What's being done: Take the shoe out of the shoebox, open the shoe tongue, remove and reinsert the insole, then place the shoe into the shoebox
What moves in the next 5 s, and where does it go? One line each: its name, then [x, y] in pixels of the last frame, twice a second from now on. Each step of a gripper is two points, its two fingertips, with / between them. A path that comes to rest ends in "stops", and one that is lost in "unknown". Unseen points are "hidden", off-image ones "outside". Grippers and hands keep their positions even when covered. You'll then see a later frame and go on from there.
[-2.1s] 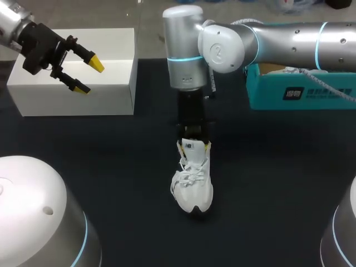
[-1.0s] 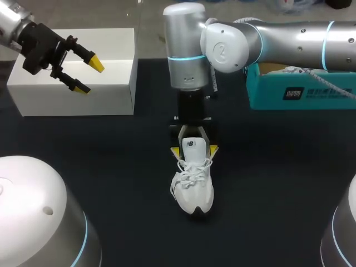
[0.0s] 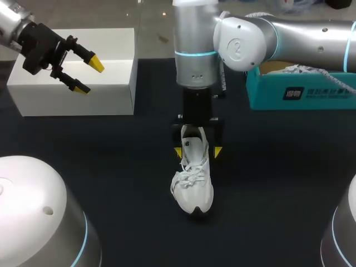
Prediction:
robot's right gripper: [183, 158]/[213, 157] [195, 159]/[205, 159] [195, 157]/[196, 157] [193, 157]/[194, 157] [190, 152]/[190, 152] [190, 150]/[190, 150] [188, 131]/[188, 131] [185, 133]/[185, 133] [188, 119]/[188, 116] [189, 121]/[189, 112] [190, 122]/[191, 112]

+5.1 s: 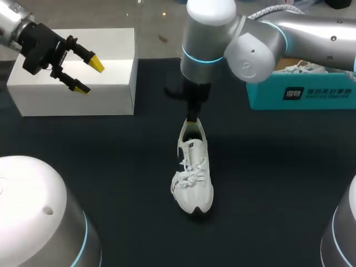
white sneaker: [193, 170] [193, 170] [193, 170] [195, 169] [201, 153] [208, 112] [212, 84] [214, 83] [265, 53] [299, 40] [300, 42]
robot's right gripper: [190, 123]/[191, 112] [191, 128]/[191, 113] [194, 135]/[194, 121] [194, 134]/[194, 126] [194, 122]/[194, 119] [195, 77]/[195, 74] [199, 43]/[199, 39] [201, 43]/[201, 39] [242, 23]/[241, 19] [277, 9]/[277, 6] [279, 11]/[278, 7]

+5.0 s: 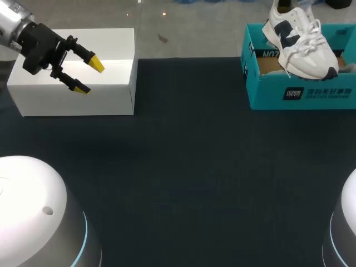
white sneaker: [300, 42] [319, 40] [337, 34] [341, 27] [327, 22] [311, 11] [309, 1] [314, 7] [315, 19] [312, 35] [307, 48]
robot's right gripper: [279, 11]/[278, 7] [303, 7]/[302, 4] [326, 4]/[326, 1] [341, 7]/[341, 4] [343, 2]/outside [343, 2]/[347, 1] [345, 1]/[349, 1] [353, 14]/outside [355, 27]/outside [352, 37]/[355, 38] [346, 48]/[350, 48]

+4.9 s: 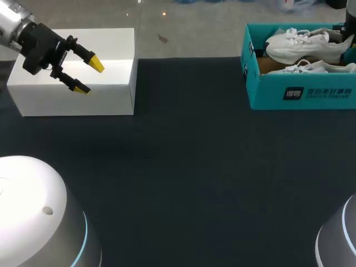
white sneaker: [308, 47] [304, 52] [302, 55] stops
robot's left gripper: [102, 71]/[90, 91] [102, 71]/[90, 91] [102, 71]/[90, 91] [102, 71]/[90, 91] [102, 71]/[90, 91] [102, 71]/[90, 91] [102, 71]/[90, 91] [102, 71]/[90, 91] [102, 67]/[90, 88] [103, 53]/[89, 80] [101, 55]/[88, 83]
robot's right gripper: [348, 46]/[351, 46] [342, 56]/[346, 56] [341, 55]/[344, 55] [340, 62]/[344, 62] [341, 66]/[344, 65] [337, 57]/outside [336, 41]/outside [339, 39]/outside [341, 46]/outside [346, 60]/outside [354, 64]/outside

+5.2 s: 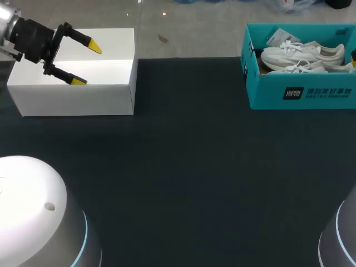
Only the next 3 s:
robot's left gripper: [101, 54]/[88, 82] [92, 38]/[82, 66] [84, 37]/[80, 62] [80, 41]/[86, 60] [71, 47]/[87, 55] [71, 46]/[89, 52] [73, 49]/[96, 51]
robot's right gripper: [354, 66]/outside [354, 94]/outside [355, 103]/outside [354, 103]/outside outside stops

